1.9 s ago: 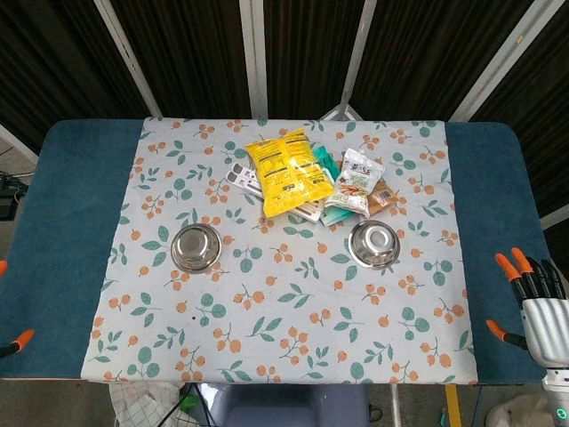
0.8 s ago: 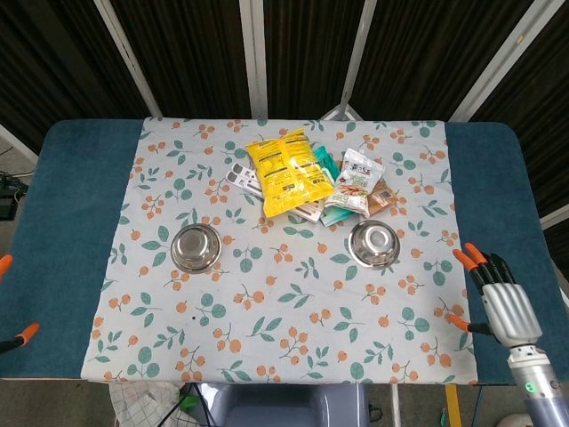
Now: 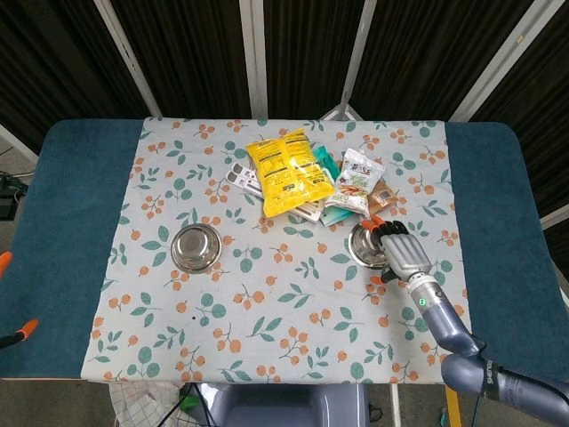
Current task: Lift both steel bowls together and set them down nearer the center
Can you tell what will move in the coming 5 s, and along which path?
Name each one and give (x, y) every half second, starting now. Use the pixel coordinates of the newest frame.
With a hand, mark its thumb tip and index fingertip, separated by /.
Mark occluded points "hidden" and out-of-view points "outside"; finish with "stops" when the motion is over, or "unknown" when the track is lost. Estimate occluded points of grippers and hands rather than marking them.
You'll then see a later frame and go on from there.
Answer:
steel bowl: (373, 244) (373, 244) (372, 244) (370, 246) (369, 248) (375, 244) (411, 231) (451, 223) (457, 218) stops
left robot hand: (36, 321)/(11, 254) (35, 319)/(8, 253) (38, 320)/(12, 253) (41, 320)/(16, 253) (45, 319)/(23, 252) (75, 312)/(67, 242) (139, 278)/(147, 213) (199, 269)/(210, 213) (211, 272)/(221, 217) (197, 273)/(211, 220) (198, 275)/(212, 226)
right robot hand: (372, 279)/(362, 222) (371, 269)/(364, 215) (372, 269)/(365, 218) (372, 270)/(364, 221) (369, 271)/(360, 224) (376, 268)/(368, 219) (410, 258)/(405, 203) (445, 252)/(445, 193) (449, 247)/(453, 187) stops

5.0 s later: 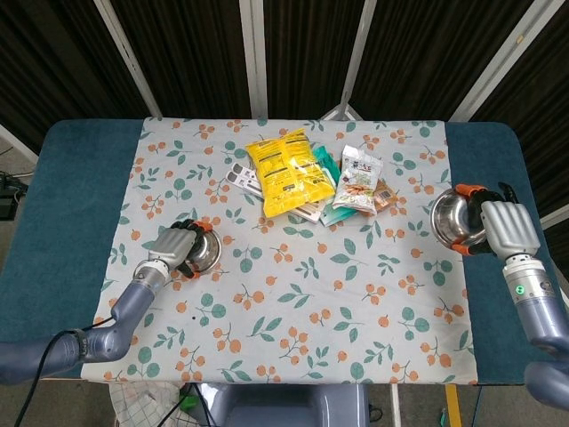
steel bowl: (196, 249) (194, 245) (193, 228) (201, 205) (222, 199) (236, 206) (254, 219) (267, 229) (268, 231) (261, 228) (271, 234)
steel bowl: (461, 219) (460, 218) (448, 213) (403, 198) (363, 190) (336, 202) (320, 214) (306, 224) (303, 229) (309, 228) (305, 232)
left robot hand: (198, 275)/(212, 226) (196, 268)/(207, 221) (200, 252)/(202, 204) (211, 231)/(206, 175) (232, 230)/(228, 167) (248, 239)/(243, 173) (263, 253)/(261, 186) (276, 263)/(274, 197) (277, 265)/(275, 199) (272, 262)/(268, 196) (280, 269)/(278, 203)
right robot hand: (453, 246)/(457, 188) (452, 246)/(455, 188) (440, 241)/(444, 182) (395, 226)/(401, 167) (357, 218)/(359, 160) (332, 232)/(329, 170) (317, 244)/(312, 182) (303, 255)/(297, 192) (299, 261)/(292, 197) (305, 260)/(297, 197) (301, 263)/(293, 200)

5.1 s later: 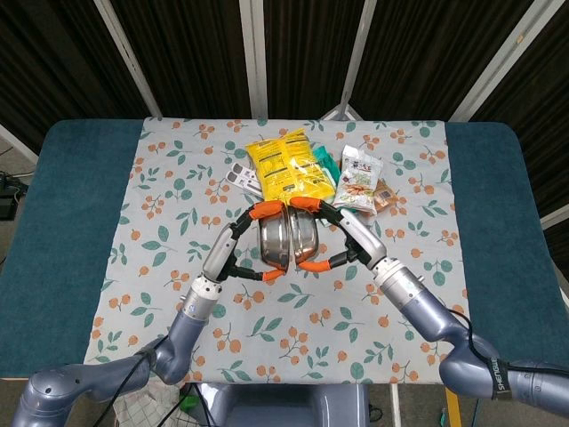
steel bowl: (275, 237) (280, 238) (281, 238) (276, 237) (273, 234) (253, 220) (217, 224) (215, 232) (223, 238) (231, 246) (233, 249)
steel bowl: (303, 233) (304, 233) (305, 234) (312, 231) (318, 230) (350, 220) (366, 231) (359, 242) (350, 247) (347, 251) (347, 253)
left robot hand: (284, 271)/(282, 206) (291, 272)/(287, 207) (294, 271)/(287, 206) (287, 271)/(282, 206) (285, 269)/(280, 205) (263, 252)/(260, 192) (230, 250)/(223, 199) (228, 254)/(219, 208) (236, 258)/(227, 214) (244, 268)/(240, 218) (237, 265)/(234, 206)
right robot hand: (300, 264)/(291, 201) (299, 264)/(292, 201) (299, 265)/(292, 202) (307, 264)/(298, 200) (313, 262)/(305, 199) (346, 251)/(339, 188) (367, 258)/(354, 202) (363, 268)/(344, 219) (355, 271)/(335, 226) (353, 274)/(332, 227) (357, 270)/(336, 219)

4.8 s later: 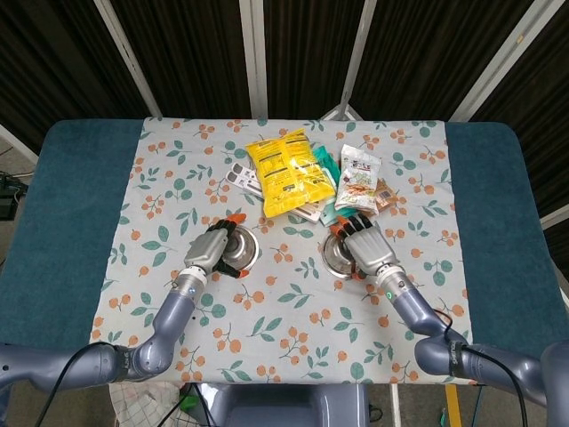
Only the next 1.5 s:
left robot hand: (248, 272)/(245, 215) (221, 255)/(217, 191) (99, 244)/(84, 171) (46, 324)/(14, 250)
right robot hand: (353, 276)/(331, 228) (362, 262)/(345, 206) (442, 226)/(449, 158) (471, 308)/(477, 236)

